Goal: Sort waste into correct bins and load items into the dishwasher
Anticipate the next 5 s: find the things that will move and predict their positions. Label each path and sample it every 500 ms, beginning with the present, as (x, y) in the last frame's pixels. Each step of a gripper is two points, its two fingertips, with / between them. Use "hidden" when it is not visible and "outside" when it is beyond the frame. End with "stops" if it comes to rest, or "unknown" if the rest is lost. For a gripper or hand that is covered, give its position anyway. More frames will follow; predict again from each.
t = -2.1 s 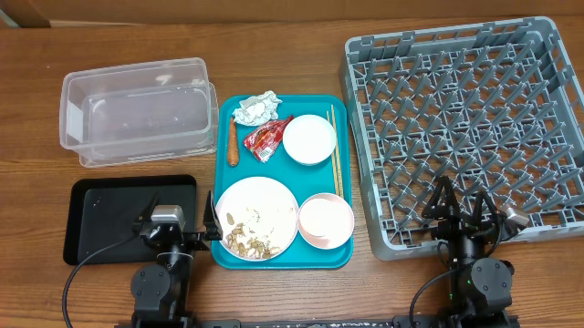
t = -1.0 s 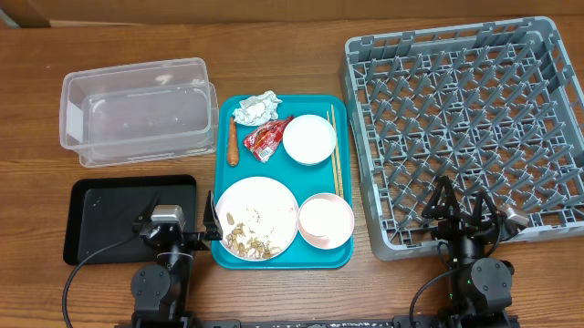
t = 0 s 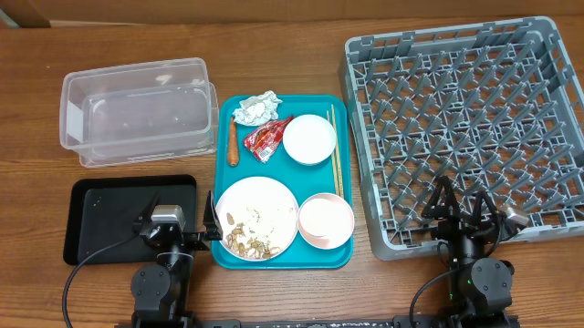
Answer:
robot's left gripper: (161, 193)/(209, 192) (161, 193)/(209, 192) (161, 193)/(209, 192) (161, 193)/(209, 192) (161, 193)/(209, 192) (161, 193)/(209, 192) (192, 183)/(237, 199) (171, 154)/(223, 165) (195, 130)/(241, 127) (269, 178)/(317, 186) (296, 196)/(327, 203)
robot's right gripper: (444, 177)/(481, 192) (444, 177)/(481, 192) (444, 177)/(481, 192) (444, 177)/(481, 192) (444, 177)/(481, 192) (445, 177)/(482, 191) (426, 178)/(461, 177) (425, 141)/(471, 149) (392, 112)/(438, 124) (402, 112)/(449, 131) (458, 122)/(502, 155)

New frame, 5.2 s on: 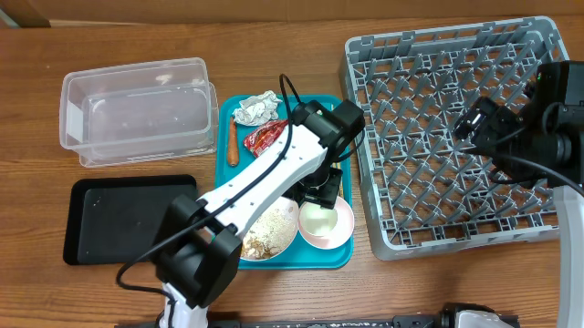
white cup: (318, 218) (316, 214) (314, 209) (291, 120) (309, 104) (332, 110) (338, 112) (336, 111) (336, 109) (356, 103) (439, 109)
robot's left gripper: (294, 199)/(321, 206) (300, 211)/(304, 212) (298, 212)/(298, 212) (267, 114)/(267, 114) (301, 113)/(301, 113) (320, 125)/(320, 125) (322, 118)/(322, 118) (321, 117)/(321, 117) (320, 117)/(321, 116) (303, 116)/(312, 97) (294, 127)/(308, 105)
robot's right gripper: (458, 125)/(503, 157) (457, 126)/(503, 156) (458, 125)/(503, 156) (417, 114)/(453, 128) (342, 130)/(359, 112) (332, 136)/(343, 112) (329, 138)/(339, 113) (338, 132)/(347, 107) (339, 128)/(346, 110) (363, 113)/(373, 99) (459, 102)/(485, 111)

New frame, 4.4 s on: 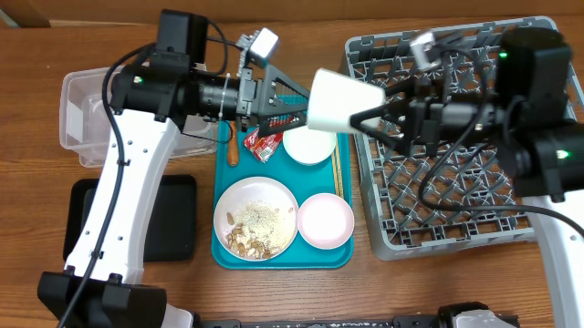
white cup: (345, 102) (428, 109) (469, 131) (458, 159) (449, 168) stops
pink bowl: (326, 221) (326, 221) (326, 221) (326, 221) (326, 221) (326, 221) (326, 220) (327, 214) (327, 206) (319, 182) (316, 181)
robot's left gripper: (306, 118)/(315, 99) (296, 124)/(308, 102) (279, 145)/(304, 125) (272, 147)/(301, 129) (252, 152)/(293, 142) (275, 189)/(307, 191) (294, 198)/(317, 203) (306, 202)/(306, 202) (286, 199)/(301, 202) (243, 156)/(275, 156) (175, 134)/(223, 122)
robot's right gripper: (353, 119)/(361, 103) (449, 98)/(474, 104) (469, 141)/(497, 158) (449, 148)/(480, 167) (428, 131)/(465, 150) (428, 110)/(466, 122) (426, 110)/(463, 123) (426, 111)/(463, 124) (425, 114)/(462, 128) (372, 144)/(410, 144) (330, 143)/(360, 146)

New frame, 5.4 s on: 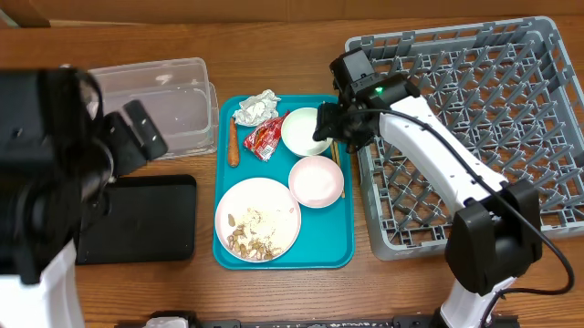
pink bowl: (316, 181) (316, 181) (316, 182) (322, 193) stops
white bowl: (307, 132) (307, 132) (304, 133) (319, 124) (387, 75) (463, 46) (448, 73) (450, 80) (451, 80) (438, 84) (425, 88)
robot's right gripper: (319, 132)/(344, 135) (324, 143)/(340, 145) (331, 139)/(332, 139) (340, 126)/(340, 126) (442, 78)/(442, 78) (476, 61)/(477, 61) (459, 81)/(459, 81) (460, 89)/(460, 89) (465, 83)/(465, 83) (453, 87)/(453, 87) (426, 92)/(435, 90)

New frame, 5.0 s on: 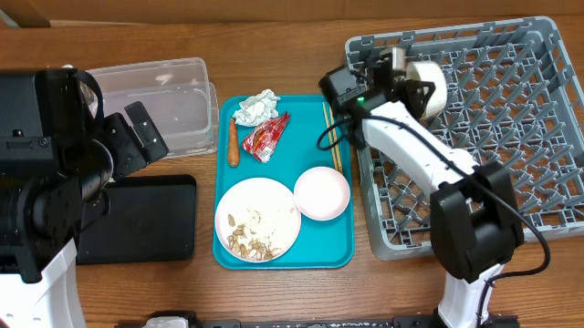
pink bowl: (322, 193) (322, 193) (322, 193) (322, 193) (318, 192) (313, 191) (308, 190) (323, 137) (423, 56) (507, 63) (499, 79)
white bowl: (425, 88) (406, 111) (402, 116) stops
plate with food scraps: (258, 220) (258, 220) (258, 220) (258, 220) (254, 221) (249, 223) (244, 225) stops
robot's right gripper: (426, 92)/(435, 90) (383, 108)/(416, 98) (313, 170)/(344, 161) (315, 184)/(338, 164) (319, 178)/(337, 161) (320, 181)/(329, 172) (330, 175)/(330, 175) (334, 119)/(334, 119) (492, 57)/(492, 57) (519, 75)/(519, 75) (511, 83)/(511, 83)

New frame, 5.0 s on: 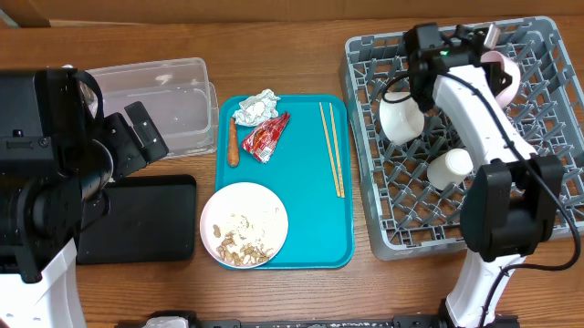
pink bowl: (499, 79) (480, 85) (461, 90) (480, 92) (487, 95) (486, 98) (488, 102) (476, 105) (450, 108) hidden (447, 108)
robot's right gripper: (511, 83)/(511, 83) (508, 94)/(508, 94) (473, 89)/(473, 89) (495, 89)/(495, 89) (497, 102)/(497, 101) (498, 99)/(498, 99) (499, 100)/(499, 100) (469, 105)/(483, 100) (445, 108)/(471, 101) (374, 110)/(415, 111) (318, 173)/(345, 168)

